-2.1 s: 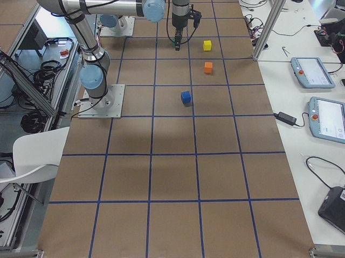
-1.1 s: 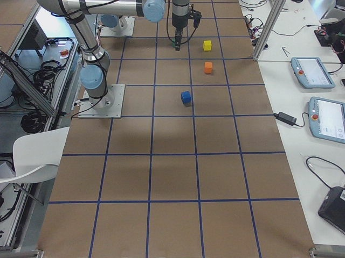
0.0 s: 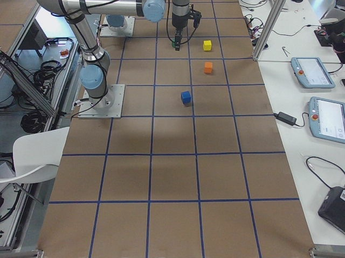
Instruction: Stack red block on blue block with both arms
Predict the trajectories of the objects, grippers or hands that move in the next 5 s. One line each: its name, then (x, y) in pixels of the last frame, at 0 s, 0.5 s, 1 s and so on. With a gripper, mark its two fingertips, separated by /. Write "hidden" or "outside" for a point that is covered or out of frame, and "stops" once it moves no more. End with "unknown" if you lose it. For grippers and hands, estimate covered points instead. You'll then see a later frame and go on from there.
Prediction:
red block: hidden hidden hidden hidden hidden hidden (188, 46) (188, 55) stops
robot's left gripper: outside/(178, 1) (177, 6)/(176, 12) (178, 14)/(177, 20) (177, 18)/(175, 23) (179, 20)/(179, 23) (189, 27)/(189, 31) (188, 43)/(188, 47) (188, 52)/(188, 57) (193, 45)/(193, 52) (196, 19)/(196, 26) outside/(182, 2)
robot's right gripper: (179, 40)/(177, 50) (179, 40)/(177, 50) (178, 40)/(176, 51) (177, 41)/(175, 52) (177, 41)/(175, 52) (177, 41)/(175, 51) (179, 42)/(177, 52) (179, 45)/(178, 55) (180, 52)/(179, 61) (190, 53)/(190, 63) (191, 47)/(189, 57)

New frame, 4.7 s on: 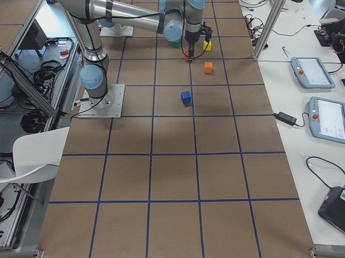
red block: (188, 56) (188, 56) (188, 56) (188, 56) (188, 56) (188, 56) (188, 56) (188, 56) (189, 57) (189, 60) (187, 71)
robot's left gripper: (192, 9)/(192, 16) outside outside outside stops
robot's right gripper: (190, 51)/(190, 62) (191, 46)/(189, 56) (189, 45)/(187, 55) (187, 48)/(186, 56) (187, 49)/(186, 58) (186, 51)/(185, 59) (186, 51)/(185, 59) (185, 52)/(184, 57) (186, 50)/(186, 56) (186, 56)/(186, 61) (182, 69)/(184, 75)

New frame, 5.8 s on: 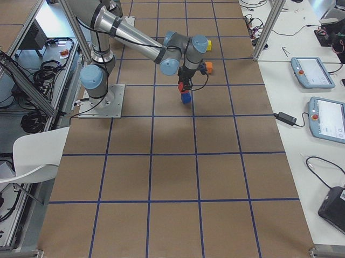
robot's right gripper: (179, 84)/(183, 91) (182, 86)/(186, 92) (183, 87)/(187, 93) (182, 89)/(186, 95) (181, 89)/(185, 96) (180, 88)/(186, 97) (180, 83)/(186, 95) (183, 72)/(188, 83) (185, 59)/(187, 70) (183, 49)/(183, 60) (184, 47)/(183, 58)

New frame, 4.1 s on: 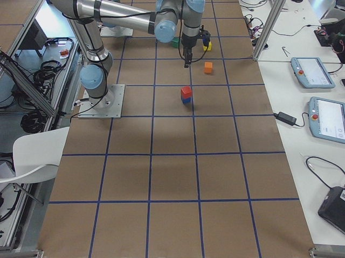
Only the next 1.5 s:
robot's right gripper: (185, 56)/(186, 67) (183, 49)/(183, 59) (183, 47)/(183, 57) (181, 45)/(180, 56)

